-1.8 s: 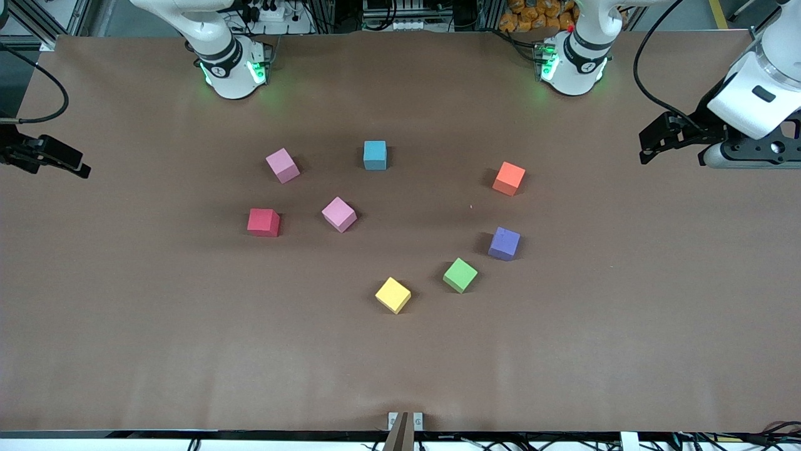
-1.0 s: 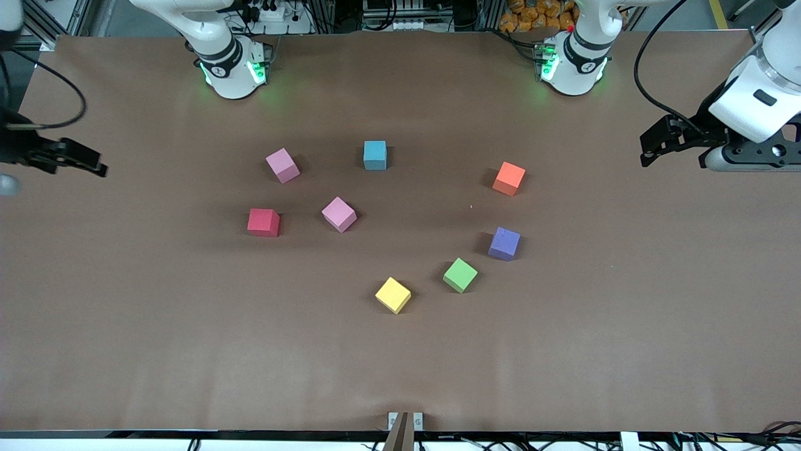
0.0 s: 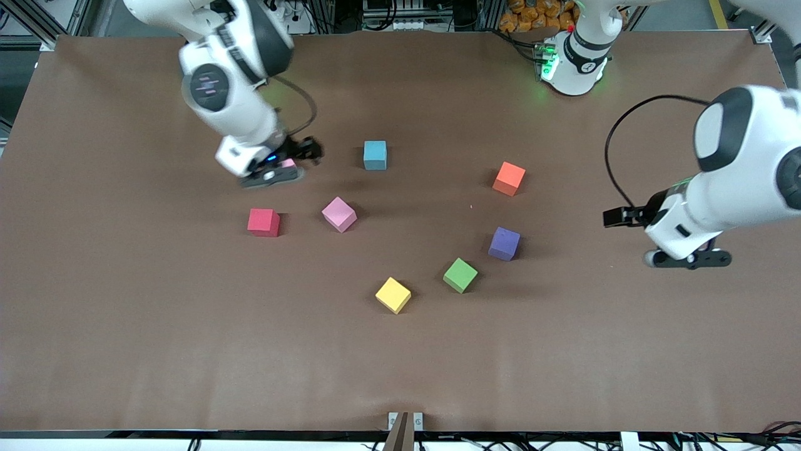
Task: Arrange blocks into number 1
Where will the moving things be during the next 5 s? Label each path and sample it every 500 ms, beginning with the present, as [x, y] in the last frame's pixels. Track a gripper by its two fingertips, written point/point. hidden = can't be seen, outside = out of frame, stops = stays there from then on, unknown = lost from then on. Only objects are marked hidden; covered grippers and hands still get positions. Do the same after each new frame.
light blue block: [374, 154] [374, 154] [374, 154] [374, 154] [374, 154] [375, 158] [378, 188] [382, 202] stops
robot's left gripper: [608, 224]/[651, 223] [566, 240]/[606, 239] [502, 241]/[538, 246] [485, 233]/[519, 243] [487, 236]/[520, 246] [483, 240]/[516, 251] [482, 240]/[514, 250] [483, 240]/[514, 249] [486, 242]/[506, 246] [482, 244]/[503, 245] [478, 247]/[499, 243]
robot's right gripper: [281, 167]/[316, 161] [335, 147]/[367, 138] [355, 141]/[385, 136] [360, 144]/[390, 140] [362, 151]/[390, 147] [369, 156]/[386, 154] [366, 188]/[383, 185] [365, 201]/[394, 196] [325, 210]/[357, 201] [277, 216]/[308, 204] [277, 215]/[308, 202]

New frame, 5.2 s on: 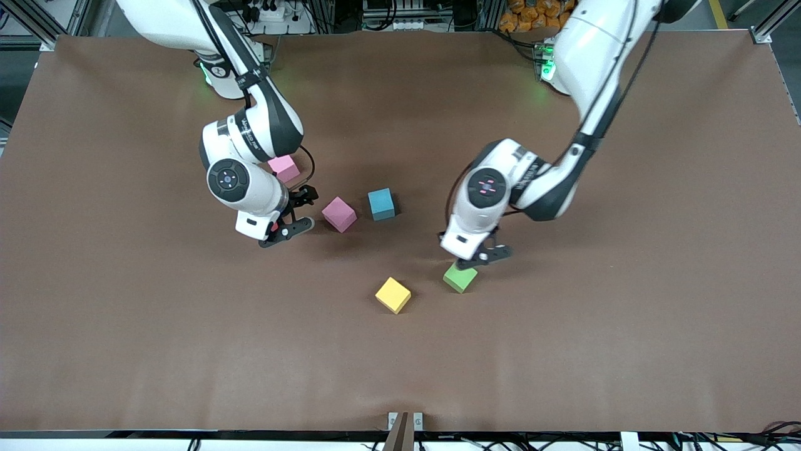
light blue block: [382, 203] [382, 203] [382, 203] hidden hidden hidden hidden hidden hidden [374, 188] [374, 188]
robot's left gripper: [453, 246]/[474, 240] [406, 239]/[426, 232] [390, 235]/[410, 229] [378, 229]/[398, 224] [372, 229]/[392, 225] [366, 219]/[385, 216] [359, 212]/[388, 209] [362, 213]/[394, 209] [397, 237]/[430, 227] [477, 260]/[513, 250] [524, 247]/[562, 241]
robot's right gripper: [279, 216]/[310, 202] [276, 217]/[307, 202] [271, 217]/[301, 201] [283, 218]/[311, 199] [279, 214]/[306, 195] [285, 218]/[313, 198] [293, 220]/[320, 200] [294, 219]/[321, 198] [303, 216]/[329, 196] [315, 216]/[340, 195] [318, 217]/[343, 197]

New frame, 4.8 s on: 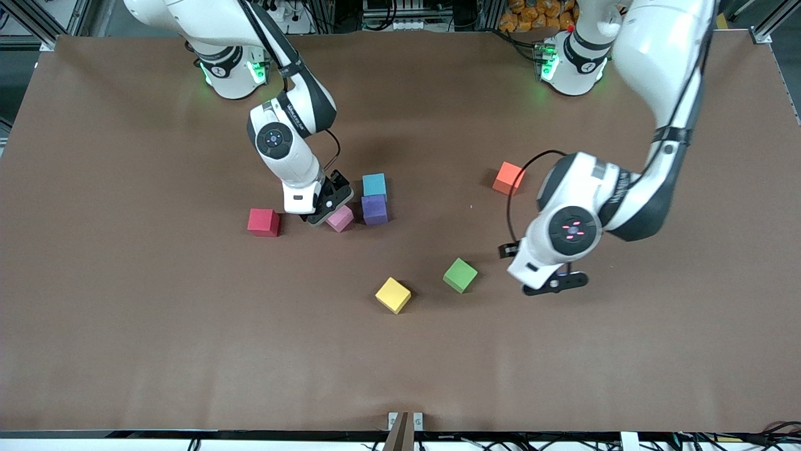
pink block: [338, 215] [338, 217] [337, 216] [348, 185] [359, 158] [369, 157] [374, 163] stops
robot's left gripper: [509, 253]/[547, 245] [518, 245]/[555, 240] [518, 244]/[555, 239] [519, 244]/[556, 239] [519, 243]/[556, 239] [519, 243]/[556, 239] [514, 237]/[550, 234] [481, 245]/[514, 233] [462, 265]/[488, 243] [457, 283]/[479, 258] [450, 284]/[471, 259]
robot's right gripper: [317, 217]/[342, 196] [321, 219]/[345, 199] [322, 219]/[338, 207] [319, 183]/[338, 176] [347, 149]/[367, 145] [360, 152]/[379, 149] [365, 160]/[383, 157] [357, 166]/[387, 161] [309, 166]/[343, 160] [233, 204]/[268, 205] [218, 226]/[251, 232]

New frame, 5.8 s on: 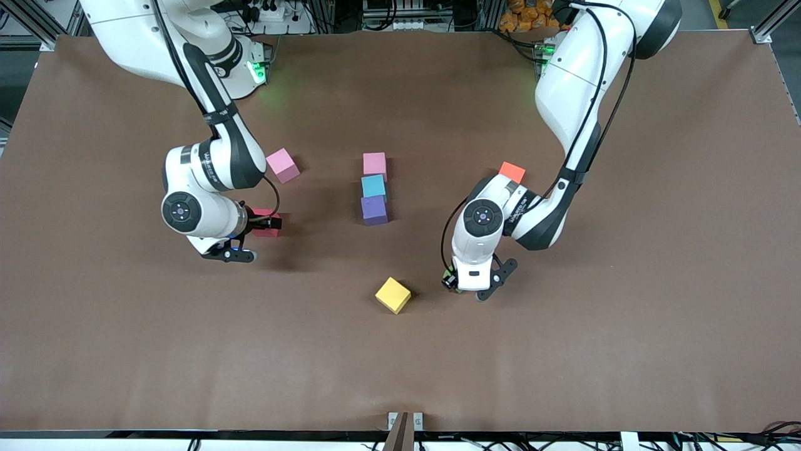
green block: [459, 274] hidden hidden hidden hidden hidden hidden hidden hidden hidden [379, 152]
red block: [263, 222] [263, 223] [263, 224] [263, 225] [264, 232] [273, 246] [282, 256] [282, 256] [285, 257] [290, 258] [301, 256]
robot's left gripper: [453, 286]/[468, 271] [437, 271]/[453, 258] [376, 189]/[395, 182] [351, 127]/[370, 124] [362, 126]/[379, 125] [362, 133]/[380, 133] [365, 145]/[383, 146] [366, 151]/[383, 151] [366, 156]/[390, 156] [357, 155]/[387, 155] [365, 171]/[399, 168]
robot's right gripper: [243, 221]/[275, 224] [243, 220]/[275, 220] [251, 221]/[273, 222] [255, 223]/[274, 224] [253, 230]/[272, 230] [267, 244]/[287, 243] [271, 253]/[292, 253] [271, 254]/[292, 254] [274, 256]/[295, 255] [278, 256]/[299, 254] [281, 255]/[302, 253]

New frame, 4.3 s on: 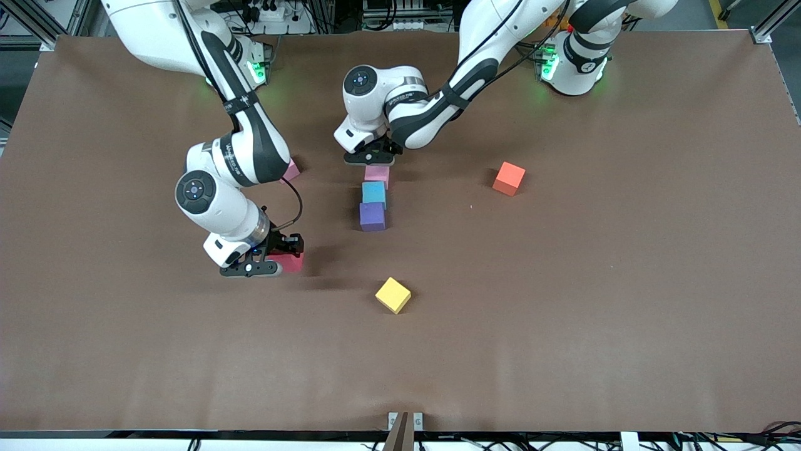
red block: [288, 258] [293, 258] [312, 254] [332, 250] [352, 245] [372, 239] stops
robot's left gripper: [360, 156]/[390, 156] [354, 155]/[386, 155] [407, 210]/[443, 202] [502, 252]/[540, 241] [556, 262]/[595, 251] [596, 241]/[637, 234] [606, 208]/[648, 201] [636, 196]/[683, 189] [660, 163]/[714, 160] [652, 153]/[708, 153] [667, 151]/[725, 150]
robot's right gripper: [277, 256]/[297, 254] [280, 255]/[301, 253] [290, 251]/[310, 249] [328, 253]/[348, 251] [347, 252]/[367, 251] [362, 242]/[382, 241] [364, 237]/[384, 236] [362, 232]/[384, 230] [354, 232]/[387, 231] [304, 227]/[340, 220] [191, 217]/[237, 213]

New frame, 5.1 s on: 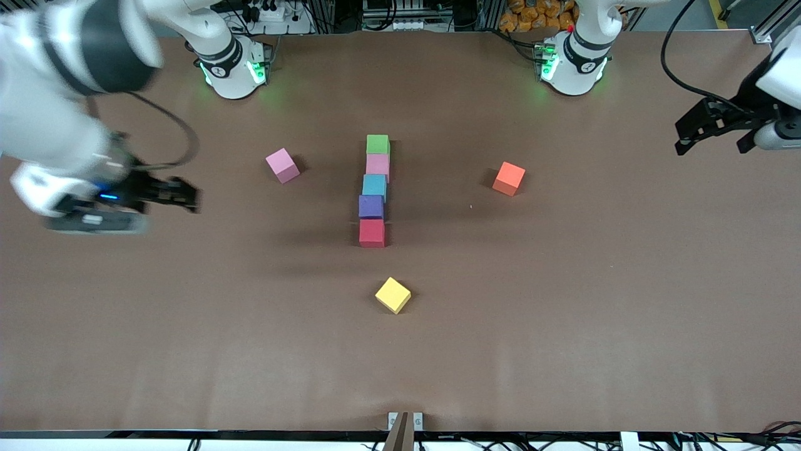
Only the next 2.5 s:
robot's left gripper: [679, 153]/[736, 150] [668, 151]/[725, 150] [663, 149]/[720, 149] stops
robot's right gripper: [146, 209]/[193, 209] [50, 188]/[95, 196] [32, 171]/[78, 178] stops

